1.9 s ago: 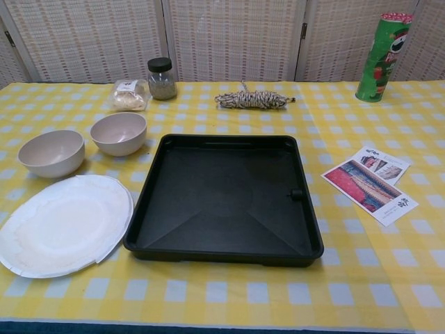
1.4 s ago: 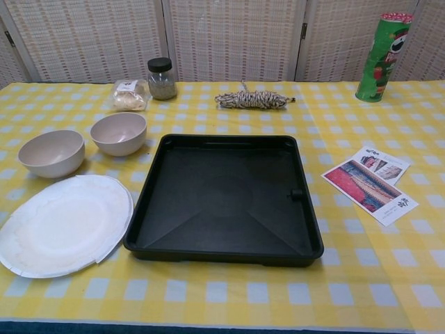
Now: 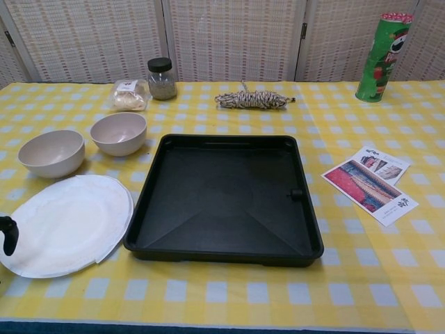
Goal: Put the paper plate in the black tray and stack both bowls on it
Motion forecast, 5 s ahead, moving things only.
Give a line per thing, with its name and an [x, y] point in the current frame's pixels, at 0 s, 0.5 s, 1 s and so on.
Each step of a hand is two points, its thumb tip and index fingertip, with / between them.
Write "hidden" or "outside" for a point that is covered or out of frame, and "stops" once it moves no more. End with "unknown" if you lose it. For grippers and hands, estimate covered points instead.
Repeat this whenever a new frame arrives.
white paper plate: [65, 226] [65, 226] [67, 225] [66, 205] [56, 181] [87, 186] [146, 175] [191, 182] [215, 182] [217, 188] [216, 190]
left robot hand: [0, 282]/[8, 255] [5, 282]/[15, 257] [19, 268]/[23, 256] [21, 231]/[16, 227] outside [37, 216]/[31, 211] [104, 202]/[100, 197] [148, 210]/[150, 201] [179, 206]/[185, 196] [174, 216]/[198, 169] [103, 194]/[119, 159]

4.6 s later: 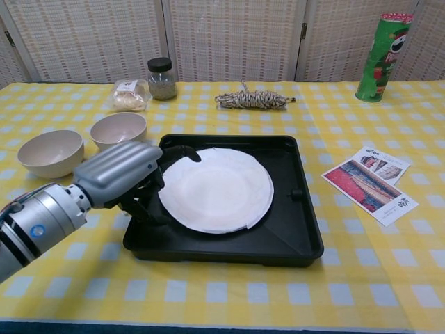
beige bowl: [51, 154] [51, 154] [51, 154] [51, 154] [55, 147] [62, 141] [92, 135] [171, 147] [213, 162] [227, 172] [229, 175]
left robot hand: [169, 221]/[200, 161] [79, 184]/[90, 158] [47, 175]/[61, 156] [50, 172]/[58, 154] [48, 171]/[50, 161] [50, 169]/[47, 165] [78, 165]/[75, 160] [151, 176]/[149, 172] [192, 188]/[191, 183] [202, 186]/[219, 166] [152, 157]/[172, 122]

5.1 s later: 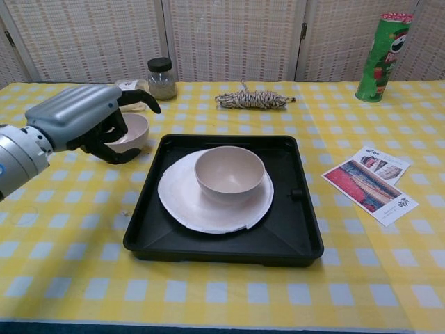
beige bowl: [121, 135] [121, 135] [121, 135] [124, 128] [141, 122] [179, 128] [211, 139] [223, 150] [224, 160] [225, 168] [231, 168]
left robot hand: [140, 150]/[159, 113] [102, 151]/[111, 130] [103, 147]/[105, 139] [111, 143]/[111, 137] [126, 138]/[126, 132] [160, 146]/[160, 140] [190, 159]/[190, 153] [201, 170]/[202, 164] [202, 180]/[203, 175] [203, 191]/[204, 186] [189, 193]/[204, 161]

